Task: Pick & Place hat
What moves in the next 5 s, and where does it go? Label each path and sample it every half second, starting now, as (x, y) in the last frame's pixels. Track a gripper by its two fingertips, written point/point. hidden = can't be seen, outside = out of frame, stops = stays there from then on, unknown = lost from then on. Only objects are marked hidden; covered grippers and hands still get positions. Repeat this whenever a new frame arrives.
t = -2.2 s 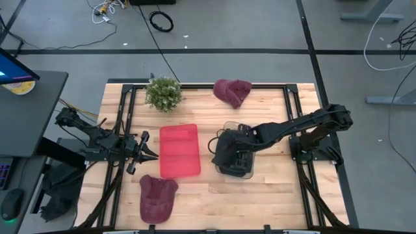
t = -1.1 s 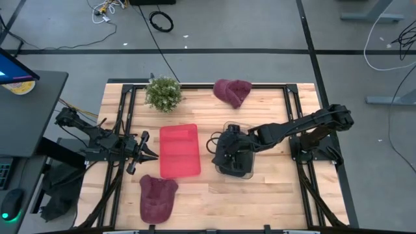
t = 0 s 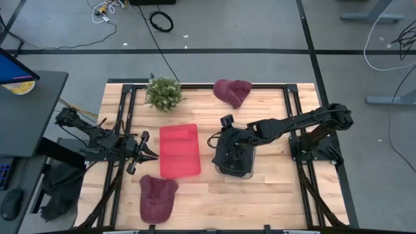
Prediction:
maroon baseball cap: (233, 92) (233, 92) (233, 92) (233, 92) (233, 92) (232, 92) (225, 89) (207, 103) (191, 126) (185, 137) (186, 141)
robot's right gripper: (220, 140)/(218, 133) (215, 109)/(218, 102) (220, 90)/(225, 86) (218, 84)/(224, 81) (225, 90)/(230, 88) (227, 97)/(232, 95) (229, 97)/(229, 97) (212, 108)/(212, 108) (202, 138)/(202, 138) (199, 143)/(199, 143) (201, 146)/(201, 146)

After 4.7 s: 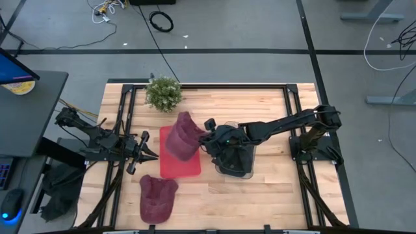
maroon baseball cap: (185, 138) (186, 142) (187, 144) (187, 144) (188, 145) (190, 146) (193, 147) (196, 147) (198, 152) (198, 155) (195, 148)
robot's left gripper: (158, 157)/(158, 158) (158, 157)/(158, 158) (159, 153)/(158, 155) (145, 136)/(144, 138) (142, 176)/(140, 178) (183, 176)/(183, 177) (187, 170)/(187, 171) (186, 170)/(186, 171) (189, 165)/(189, 168) (192, 162)/(192, 163) (188, 160)/(188, 160)
robot's right gripper: (199, 144)/(199, 144) (202, 147)/(202, 147) (204, 149)/(204, 149) (204, 149)/(204, 149) (204, 149)/(204, 149) (207, 150)/(207, 150) (208, 155)/(208, 155) (212, 154)/(212, 154) (216, 162)/(216, 162) (216, 162)/(216, 161) (218, 155)/(216, 144)

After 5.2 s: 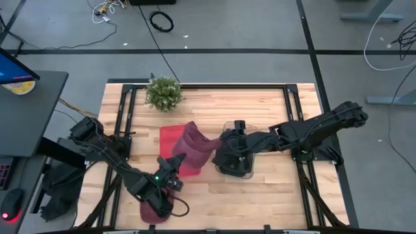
maroon baseball cap: (194, 146) (190, 146) (176, 141) (170, 141) (174, 144) (175, 147) (176, 150) stops
robot's left gripper: (186, 154)/(186, 154) (182, 151)/(182, 151) (164, 138)/(164, 138) (164, 139)/(164, 139) (168, 141)/(169, 143) (175, 149)/(176, 154) (178, 156)/(180, 166) (173, 170)/(174, 179) (157, 192)/(156, 202) (154, 198)/(153, 207) (152, 200)/(152, 206)

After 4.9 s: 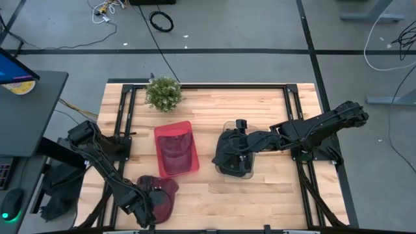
maroon baseball cap: (176, 153) (176, 153) (176, 151) (179, 144) stops
maroon baseball cap: (157, 198) (159, 201) (172, 176) (181, 152) (184, 146) stops
red plastic container: (176, 149) (176, 149) (177, 147) (181, 141) stops
robot's left gripper: (153, 197)/(153, 206) (154, 206)/(154, 206) (167, 177)/(167, 177) (176, 157)/(176, 157) (180, 149)/(180, 150) (179, 147)/(179, 147) (178, 144)/(179, 146) (178, 144)/(179, 146) (178, 146)/(178, 148) (187, 139)/(187, 141) (187, 139)/(187, 141)
robot's right gripper: (224, 153)/(223, 140) (223, 153)/(222, 140) (224, 153)/(222, 140) (224, 153)/(222, 140) (224, 153)/(223, 140) (224, 153)/(223, 140) (224, 153)/(223, 140) (224, 153)/(223, 140) (223, 151)/(221, 138) (223, 132)/(225, 119) (221, 136)/(223, 123)

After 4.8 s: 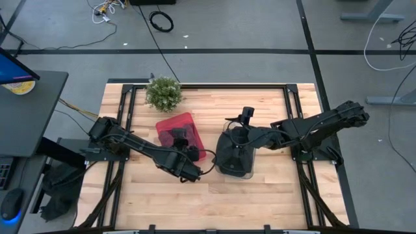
robot's left gripper: (187, 139)/(187, 141) (189, 138)/(189, 141) (194, 143)/(194, 146) (191, 140)/(192, 143) (177, 133)/(177, 136) (173, 132)/(174, 135) (175, 129)/(175, 131) (174, 126)/(175, 129) (165, 123)/(165, 126) (156, 122)/(156, 125) (154, 122)/(154, 125)
robot's right gripper: (223, 132)/(226, 119) (220, 139)/(221, 125) (222, 142)/(222, 128) (227, 139)/(227, 125) (231, 138)/(231, 124) (260, 130)/(259, 116) (275, 134)/(272, 119) (275, 129)/(272, 115) (282, 126)/(281, 112) (285, 128)/(283, 113) (286, 128)/(285, 113)

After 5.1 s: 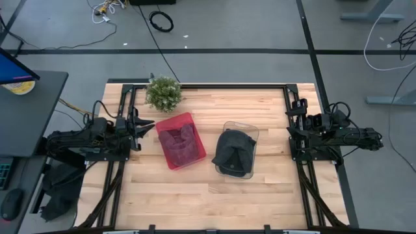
robot's left gripper: (154, 122)/(154, 124) (154, 122)/(154, 125) (154, 123)/(154, 126) (157, 125)/(157, 128) (158, 127)/(158, 129) (161, 129)/(161, 132) stops
robot's right gripper: (286, 128)/(285, 113) (286, 127)/(286, 113) (283, 128)/(282, 114) (279, 129)/(278, 116) (273, 132)/(272, 119) (261, 135)/(260, 123) (256, 135)/(257, 124) stops

